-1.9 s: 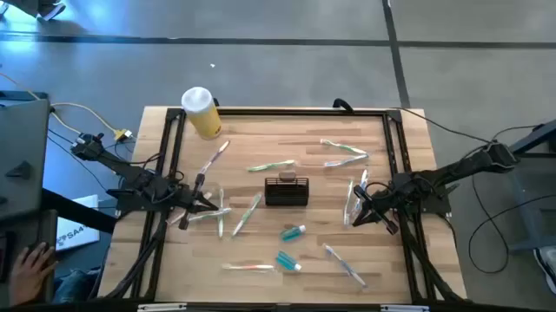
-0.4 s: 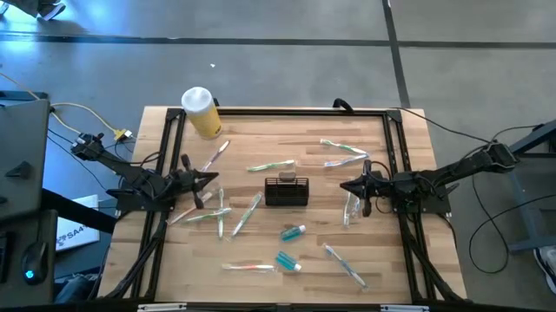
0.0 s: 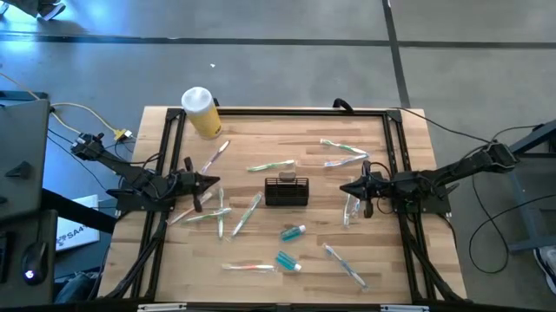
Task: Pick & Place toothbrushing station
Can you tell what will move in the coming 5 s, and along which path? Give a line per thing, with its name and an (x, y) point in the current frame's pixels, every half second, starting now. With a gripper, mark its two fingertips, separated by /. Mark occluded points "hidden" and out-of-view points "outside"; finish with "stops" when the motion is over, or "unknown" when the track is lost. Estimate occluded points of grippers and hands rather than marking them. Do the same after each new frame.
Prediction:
blue wrapped toothbrush: (360, 194) (360, 194) (360, 194) (360, 194) (360, 194) (360, 194) (360, 194) (360, 194) (360, 194) (361, 210) (361, 210)
robot's right gripper: (339, 188)/(339, 188) (339, 184)/(339, 184) (338, 176)/(338, 175) (327, 196)/(327, 184) (319, 182)/(323, 171) (317, 183)/(320, 171) (337, 168)/(341, 158) (334, 169)/(336, 159) (335, 171)/(336, 167) (337, 165)/(337, 165) (325, 169)/(325, 168)

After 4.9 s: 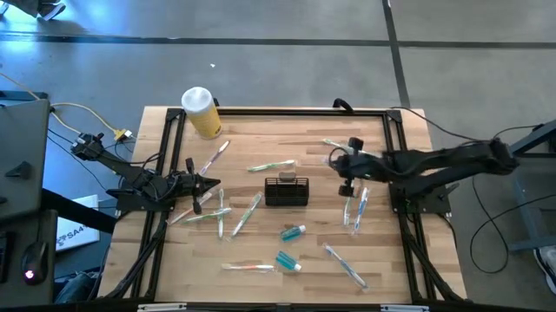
lavender wrapped toothbrush: (344, 167) (333, 175) (312, 174) (305, 175) (304, 177) stops
robot's right gripper: (328, 165)/(328, 165) (319, 176)/(319, 176) (309, 170)/(309, 169) (304, 170)/(304, 170) (300, 172)/(300, 172) (300, 173)/(300, 173) (300, 175)/(300, 175) (299, 176)/(299, 175) (300, 173)/(300, 172) (299, 176)/(300, 172) (300, 178)/(300, 167)

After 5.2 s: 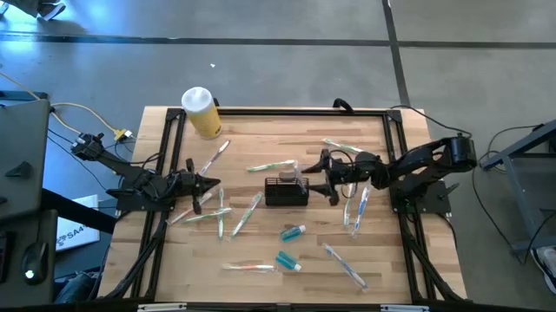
small teal mouthwash bottle: (293, 232) (293, 232) (293, 232) (293, 232) (293, 232) (293, 232) (293, 233) (291, 235) (290, 237) (284, 241) (284, 245)
robot's left gripper: (220, 183)/(220, 183) (223, 192)/(223, 192) (228, 194)/(228, 195) (232, 196)/(232, 205) (233, 195)/(233, 206) (233, 196)/(232, 207) (233, 196)/(232, 207) (232, 197)/(232, 208) (233, 198)/(233, 208) (256, 220)/(254, 231) (277, 234)/(275, 247)
robot's right gripper: (304, 187)/(301, 174) (324, 221)/(314, 208) (317, 232)/(311, 218) (314, 239)/(310, 225) (306, 240)/(301, 226) (303, 237)/(300, 224) (302, 237)/(299, 227) (303, 235)/(302, 230) (303, 237)/(302, 231) (294, 241)/(293, 236) (295, 244)/(294, 238)

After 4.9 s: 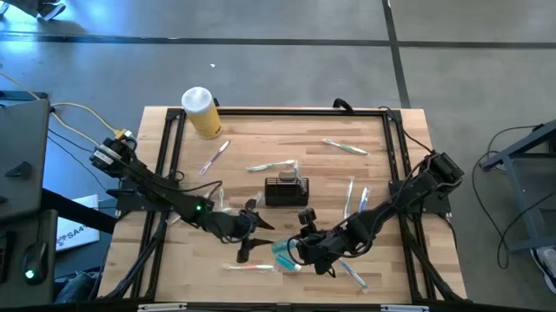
small teal mouthwash bottle: (284, 245) (284, 245) (284, 244) (284, 243) (285, 242) (285, 242) (284, 244) (284, 241) (284, 232) (282, 225) (281, 224)
robot's left gripper: (275, 231)/(273, 243) (279, 242)/(276, 254) (280, 237)/(278, 249) (282, 237)/(279, 249) (283, 239)/(279, 250) (281, 242)/(280, 247) (281, 243)/(280, 245) (281, 245)/(281, 246) (283, 225)/(283, 227) stops
robot's right gripper: (295, 244)/(294, 239) (296, 244)/(294, 238) (296, 243)/(294, 238) (295, 243)/(293, 238) (294, 242)/(292, 237) (294, 242)/(292, 237) (294, 242)/(292, 237) (296, 243)/(293, 232) (304, 239)/(305, 228) (291, 234)/(294, 221) (289, 232)/(291, 218)

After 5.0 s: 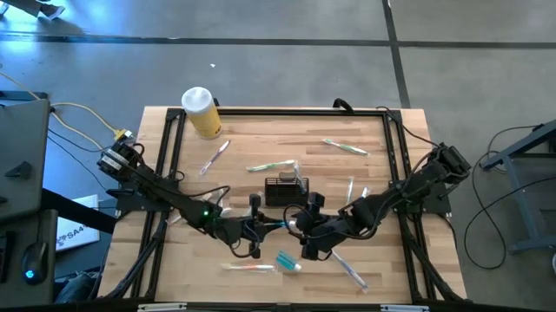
small teal mouthwash bottle: (281, 224) (281, 224) (290, 220) (295, 218) hidden hidden hidden hidden hidden hidden hidden
robot's left gripper: (282, 223)/(282, 225) (282, 223)/(282, 225) (282, 217)/(282, 230) (256, 208)/(256, 223) (241, 205)/(242, 219) (244, 207)/(245, 221) (242, 208)/(242, 222) (240, 208)/(240, 222) (238, 211)/(238, 225) (236, 219)/(235, 233) (236, 219)/(235, 234)
robot's right gripper: (289, 232)/(291, 218) (290, 228)/(291, 222) (293, 229)/(294, 223) (300, 209)/(301, 203) (290, 191)/(291, 186) (291, 192)/(292, 188) (289, 188)/(290, 183) (289, 191)/(290, 186) (290, 193)/(291, 188) stops

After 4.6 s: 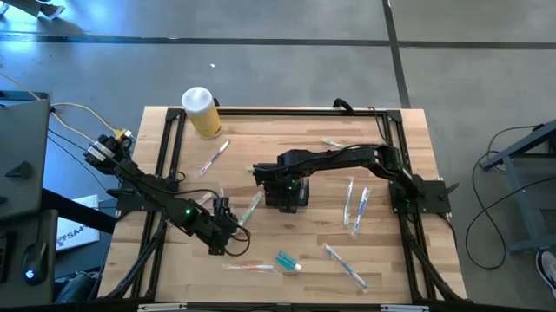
robot's left gripper: (236, 219)/(235, 234) (236, 219)/(235, 233) (236, 219)/(235, 233) (236, 219)/(235, 233) (236, 219)/(235, 234) (236, 220)/(235, 235) (236, 224)/(235, 238) (239, 228)/(236, 242) (242, 230)/(239, 245) (241, 240)/(238, 255) (243, 239)/(239, 253)
robot's right gripper: (288, 195)/(289, 191) (288, 196)/(289, 191) (287, 196)/(288, 187) (287, 196)/(288, 185) (283, 194)/(285, 183) (298, 211)/(301, 199) (313, 254)/(314, 240) (300, 287)/(301, 272) (296, 275)/(300, 263) (288, 276)/(291, 266) (287, 268)/(290, 256)

